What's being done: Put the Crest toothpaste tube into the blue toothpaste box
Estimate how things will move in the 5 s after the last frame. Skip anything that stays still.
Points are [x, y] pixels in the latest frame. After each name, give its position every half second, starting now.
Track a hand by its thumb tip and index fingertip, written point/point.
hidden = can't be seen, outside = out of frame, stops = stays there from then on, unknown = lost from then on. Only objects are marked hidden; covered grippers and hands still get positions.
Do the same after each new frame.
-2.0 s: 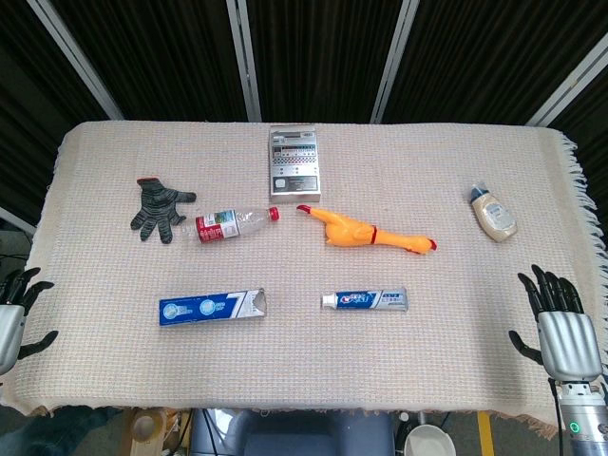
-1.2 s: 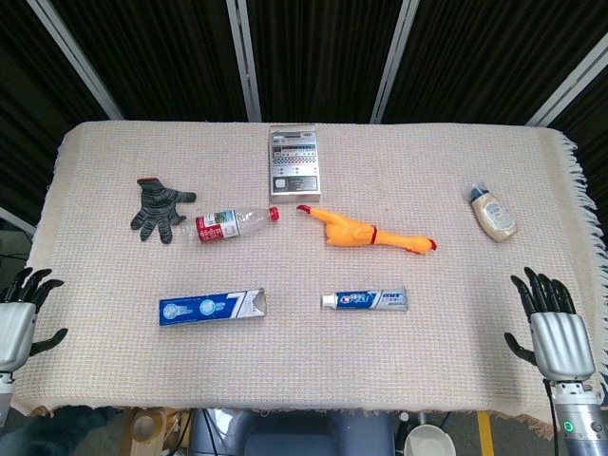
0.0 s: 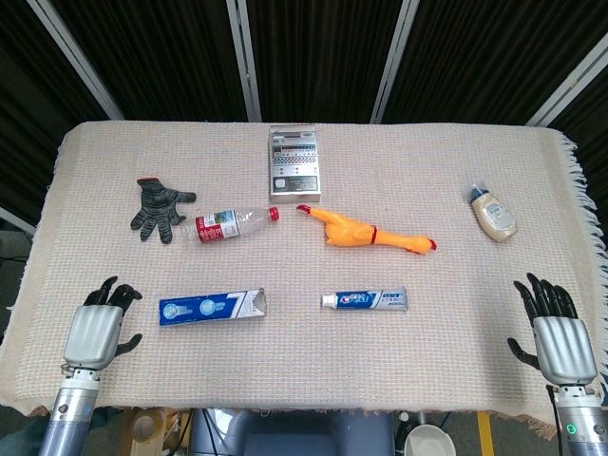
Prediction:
blue toothpaste box: [212, 307] [212, 307] [212, 307] [212, 307] [212, 307] [214, 306] [218, 305] [223, 298] [205, 282] [195, 258] [198, 247]
left robot hand: [141, 335]/[142, 297] [156, 329]/[157, 292] [173, 334]/[176, 297] [181, 328]/[185, 291] [194, 326]/[198, 291] [196, 325]/[199, 293] [198, 324]/[202, 293] [205, 321]/[206, 291] [187, 307]/[184, 276] [178, 287]/[171, 256] [181, 275]/[172, 243]
right robot hand: [508, 339]/[514, 281] [506, 339]/[511, 282] [508, 336]/[513, 280] [513, 339]/[518, 282] [516, 342]/[522, 285] [517, 344]/[524, 287] [519, 346]/[526, 289] [518, 344]/[524, 287] [482, 324]/[485, 271] [416, 311]/[406, 260] [379, 307]/[365, 260]

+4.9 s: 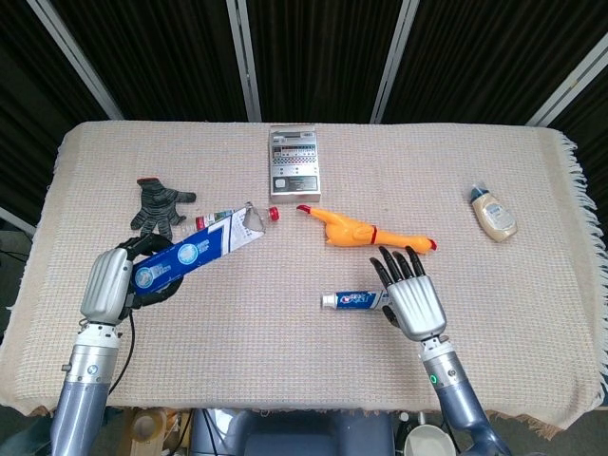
blue toothpaste box: [199, 249] [194, 241] [206, 250] [255, 281] [266, 295] [263, 298] [258, 299] [259, 301] [260, 304] [261, 306] [255, 305]
left robot hand: [182, 276]/[173, 245] [177, 270]/[167, 236] [189, 276]/[181, 246] [235, 305]/[232, 274] [243, 319]/[241, 285] [240, 322]/[239, 289] [236, 322]/[234, 289] [236, 324]/[235, 292] [238, 327]/[237, 295] [238, 329]/[238, 297] [233, 327]/[231, 295]
right robot hand: [384, 307]/[371, 258] [359, 309]/[345, 268] [372, 308]/[364, 271] [389, 311]/[381, 274] [387, 311]/[380, 275] [378, 311]/[371, 278] [371, 309]/[366, 277] [376, 307]/[371, 276] [380, 306]/[376, 277] [380, 306]/[380, 284] [378, 305]/[381, 288]

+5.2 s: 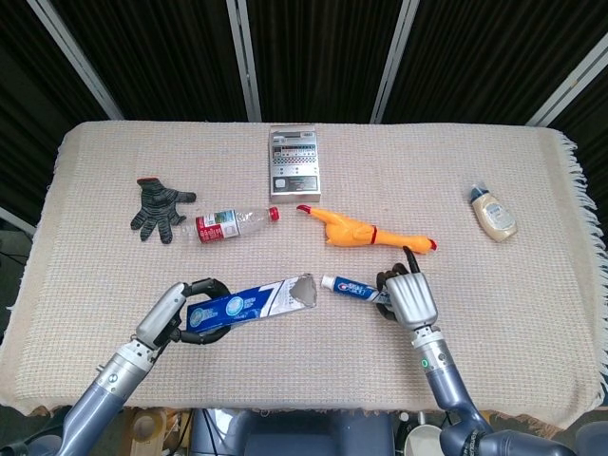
blue toothpaste box: [252, 304] [233, 307] [223, 311] [216, 314] [214, 315] [206, 310] [201, 302] [201, 295] [217, 283] [241, 286] [245, 294]
Crest toothpaste tube: [363, 292] [360, 276] [337, 268] [330, 264] [343, 272] [356, 283] [357, 292] [350, 303] [342, 306] [327, 299] [323, 282]
left robot hand: [230, 326]/[228, 294] [214, 330]/[212, 298] [205, 335]/[207, 302] [198, 336]/[202, 303] [195, 337]/[199, 303] [188, 332]/[190, 298] [184, 324]/[184, 292] [184, 317]/[183, 285] [200, 304]/[198, 274] [222, 305]/[221, 277] [226, 312]/[226, 283]
right robot hand: [377, 303]/[380, 288] [368, 289]/[370, 271] [349, 285]/[345, 263] [344, 285]/[330, 258] [355, 292]/[340, 269] [365, 303]/[349, 282] [367, 312]/[352, 291] [364, 322]/[348, 303] [355, 325]/[339, 305] [340, 317]/[323, 295] [338, 301]/[323, 276]

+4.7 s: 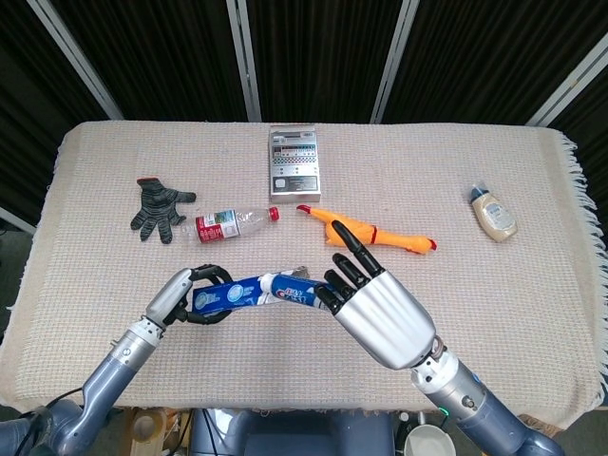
blue toothpaste box: [251, 292] [241, 295] [229, 289] [232, 292] [229, 290] [233, 294] [239, 300] [240, 303] [236, 301] [235, 298] [227, 296]
Crest toothpaste tube: [319, 294] [325, 274] [339, 276] [337, 281] [333, 286] [318, 299] [295, 304] [281, 305] [281, 301] [285, 292] [286, 286]
left robot hand: [231, 310]/[231, 281] [222, 313]/[222, 284] [210, 309]/[208, 278] [213, 311]/[212, 281] [211, 309]/[209, 279] [213, 311]/[213, 280] [220, 314]/[222, 282] [221, 316]/[225, 283] [215, 317]/[218, 284] [213, 316]/[214, 283] [203, 315]/[205, 281]
right robot hand: [333, 312]/[315, 289] [342, 294]/[329, 268] [354, 296]/[343, 270] [351, 300]/[341, 273] [348, 302]/[339, 277] [336, 315]/[326, 287] [317, 321]/[305, 294] [305, 323]/[290, 296] [306, 318]/[290, 289] [312, 300]/[295, 272] [348, 275]/[326, 240]

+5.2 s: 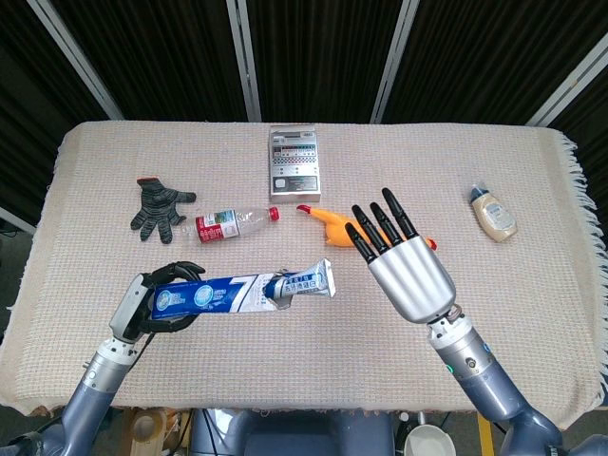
blue toothpaste box: [222, 295] [209, 311] [84, 307] [50, 314] [47, 312] [57, 320] [60, 306] [120, 291] [188, 297] [204, 297] [206, 296]
Crest toothpaste tube: [285, 285] [257, 307] [84, 293] [35, 312] [23, 315] [51, 321] [70, 306] [130, 288] [199, 294] [216, 294] [218, 294]
left robot hand: [198, 314]/[199, 280] [183, 330]/[190, 289] [100, 333]/[103, 267] [83, 337]/[69, 289] [86, 336]/[67, 294] [92, 340]/[80, 297] [94, 334]/[83, 283] [123, 317]/[122, 271] [173, 318]/[174, 283] [188, 315]/[185, 287] [192, 313]/[185, 288]
right robot hand: [371, 264]/[346, 224] [382, 264]/[357, 221] [391, 272]/[367, 228] [397, 276]/[373, 233] [399, 279]/[375, 237] [399, 279]/[376, 238] [403, 280]/[381, 239] [402, 279]/[385, 243] [406, 278]/[392, 246] [412, 276]/[399, 247] [417, 276]/[405, 246]

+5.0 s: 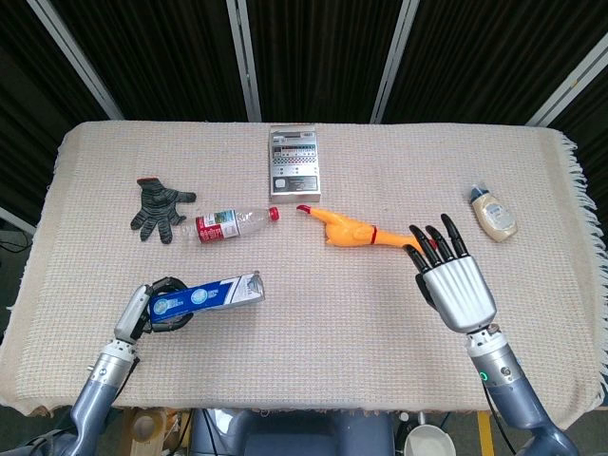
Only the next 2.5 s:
blue toothpaste box: [206, 296] [207, 299] [209, 310] [203, 315] [198, 318] [198, 318]
Crest toothpaste tube: [218, 294] [218, 297] [219, 308] [213, 315] [208, 320] [208, 320]
left robot hand: [192, 313]/[185, 288] [194, 316]/[188, 292] [193, 324]/[191, 298] [183, 330]/[182, 298] [144, 321]/[142, 281] [74, 295]/[64, 254]
right robot hand: [417, 276]/[405, 246] [420, 275]/[409, 244] [425, 275]/[412, 246] [425, 276]/[414, 246] [428, 277]/[417, 248] [431, 283]/[423, 252]

